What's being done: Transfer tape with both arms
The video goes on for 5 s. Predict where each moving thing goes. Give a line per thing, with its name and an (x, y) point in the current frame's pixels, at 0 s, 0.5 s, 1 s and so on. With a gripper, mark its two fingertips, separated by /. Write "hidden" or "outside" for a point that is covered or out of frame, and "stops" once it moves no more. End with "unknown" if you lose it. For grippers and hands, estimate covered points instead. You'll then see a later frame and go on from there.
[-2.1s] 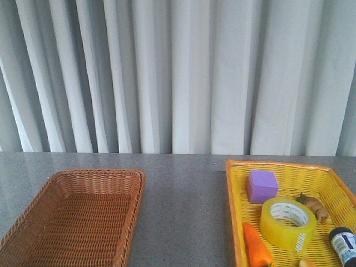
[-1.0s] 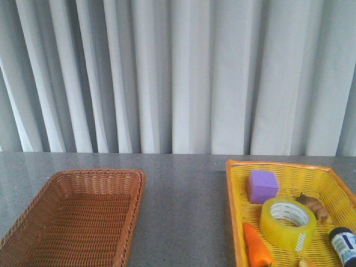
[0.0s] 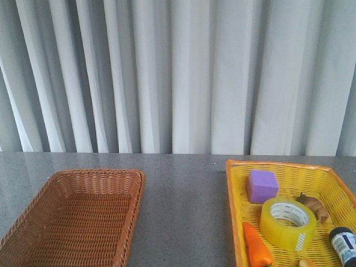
yellow tape roll: (288, 224) (288, 224) (288, 224) (288, 224) (287, 223) (287, 222) (286, 221) (265, 185) (223, 187) (185, 233) (184, 238)
robot's left gripper: outside outside outside outside/(21, 136) (3, 157)/(34, 153) stops
robot's right gripper: outside outside outside (336, 169)/outside (296, 191)/(326, 193) (293, 215)/(320, 215) (302, 218)/(311, 218) (296, 176)/(304, 176) (203, 183)/(210, 180) (196, 219)/(202, 215) (192, 220)/(202, 215)

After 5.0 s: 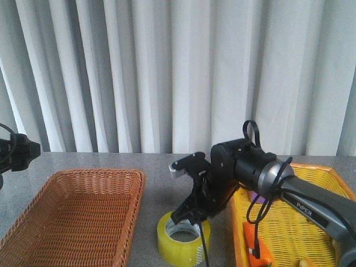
yellow tape roll: (184, 238) (184, 238) (184, 238) (184, 238) (184, 238) (184, 238) (184, 238) (182, 237) (175, 211) (148, 149) (120, 180)
robot's left gripper: (2, 156)/(33, 152) (3, 160)/(34, 156) (10, 154)/(40, 150) (89, 101)/(112, 105) (158, 162)/(177, 170) (166, 203)/(184, 211) (160, 222)/(176, 229) (164, 228)/(171, 231) (167, 196)/(174, 199) (90, 119)/(98, 121) (57, 191)/(65, 192)
robot's right gripper: (192, 220)/(202, 215) (212, 140)/(230, 133) outside outside stops

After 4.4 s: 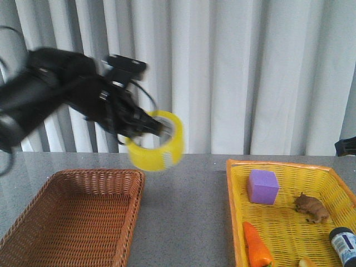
yellow tape roll: (155, 141) (128, 172) (100, 203) (78, 227) (79, 218) (80, 213) stops
robot's left gripper: (128, 127)/(136, 130) (56, 164)/(65, 165) (57, 204)/(64, 205) (59, 222)/(67, 223) (60, 194)/(73, 194) (59, 191)/(78, 192) (55, 77)/(65, 78) (32, 51)/(32, 51) (32, 53)/(32, 53) outside outside

